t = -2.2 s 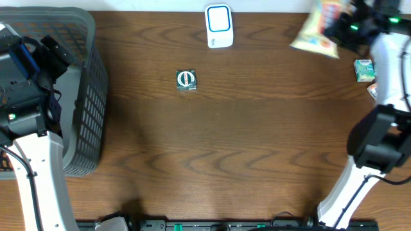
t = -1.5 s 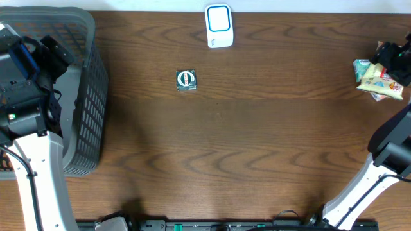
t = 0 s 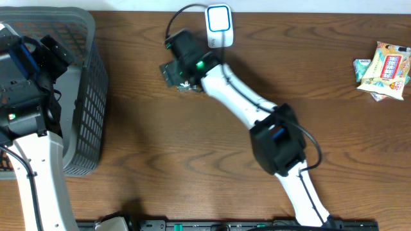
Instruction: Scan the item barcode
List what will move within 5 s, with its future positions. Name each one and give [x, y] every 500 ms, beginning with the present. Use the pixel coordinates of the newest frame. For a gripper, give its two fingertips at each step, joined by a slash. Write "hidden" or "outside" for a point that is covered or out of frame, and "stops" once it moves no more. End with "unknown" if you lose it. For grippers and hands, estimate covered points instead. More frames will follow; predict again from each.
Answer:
small dark green box with white ring: [186, 80] hidden hidden [200, 73] hidden hidden hidden [215, 87] [215, 87] hidden hidden
robot's right gripper: [166, 72]/[189, 63] [177, 83]/[197, 75] [206, 85]/[223, 79] [194, 51]/[215, 48] [188, 66]/[208, 63] [193, 70]/[211, 67] [201, 79]/[220, 76] [203, 79]/[231, 75] [201, 82]/[230, 83] [207, 90]/[225, 91] [209, 93]/[223, 92]

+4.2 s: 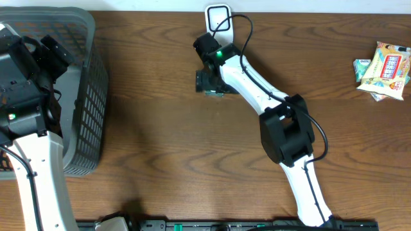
small dark green box with white ring: [215, 87] hidden hidden [180, 90] [192, 94] [207, 95] [222, 95] [230, 97] [230, 99] stops
robot's right gripper: [204, 88]/[229, 90] [208, 91]/[223, 91] [202, 89]/[216, 86] [181, 98]/[188, 95] [199, 105]/[208, 99] [217, 98]/[227, 88] [220, 97]/[229, 84] [227, 94]/[247, 74] [217, 99]/[240, 96] [217, 92]/[241, 101] [219, 89]/[242, 100]

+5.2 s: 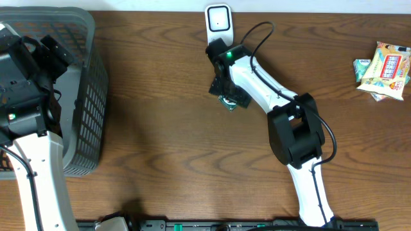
small dark green box with white ring: [230, 100] [230, 100] [237, 101] hidden hidden hidden hidden [256, 56] [237, 97] [228, 106] [231, 107]
robot's right gripper: [220, 94]/[243, 104] [222, 94]/[240, 103] [236, 83]/[253, 89] [222, 96]/[241, 104] [225, 100]/[241, 110] [239, 94]/[252, 99] [256, 55]/[269, 60] [246, 62]/[261, 66] [224, 104]/[241, 99] [225, 109]/[244, 95] [206, 94]/[206, 94]

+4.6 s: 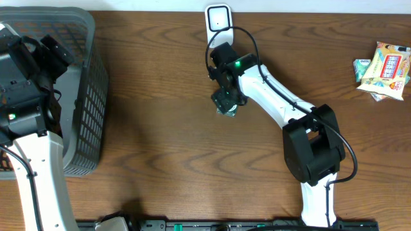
small dark green box with white ring: [227, 107] [232, 107] [237, 107] [255, 105] [265, 104] [265, 104] [264, 104] [263, 102] [259, 90] [246, 39] [232, 15]
robot's right gripper: [220, 106]/[238, 95] [204, 95]/[204, 95] [217, 104]/[217, 104] [258, 118]/[258, 118] [284, 98]/[285, 98] [256, 94]/[280, 99] [253, 99]/[280, 104] [256, 105]/[273, 107] [252, 87]/[267, 90] [239, 31]/[254, 33] outside

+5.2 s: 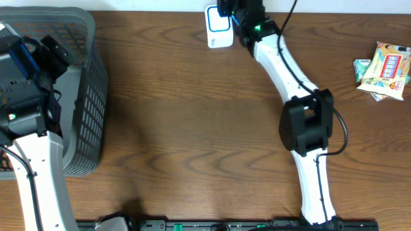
small dark green box with white ring: [225, 8] [210, 13] [242, 16] [308, 13] [325, 37] [333, 65] stops
robot's right gripper: outside outside [217, 3]/[232, 1] [309, 5]/[326, 7] [358, 40]/[377, 46] [344, 57]/[366, 65] [342, 56]/[374, 69] [319, 76]/[360, 86] [295, 117]/[331, 128] [293, 122]/[329, 134] [298, 121]/[334, 134]

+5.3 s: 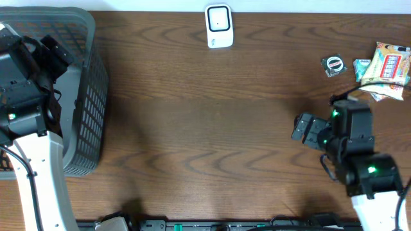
robot's right gripper: [296, 118]/[330, 128] [288, 133]/[320, 134] [292, 133]/[325, 134] [290, 133]/[324, 130] [292, 129]/[329, 124] [289, 133]/[324, 128] stops

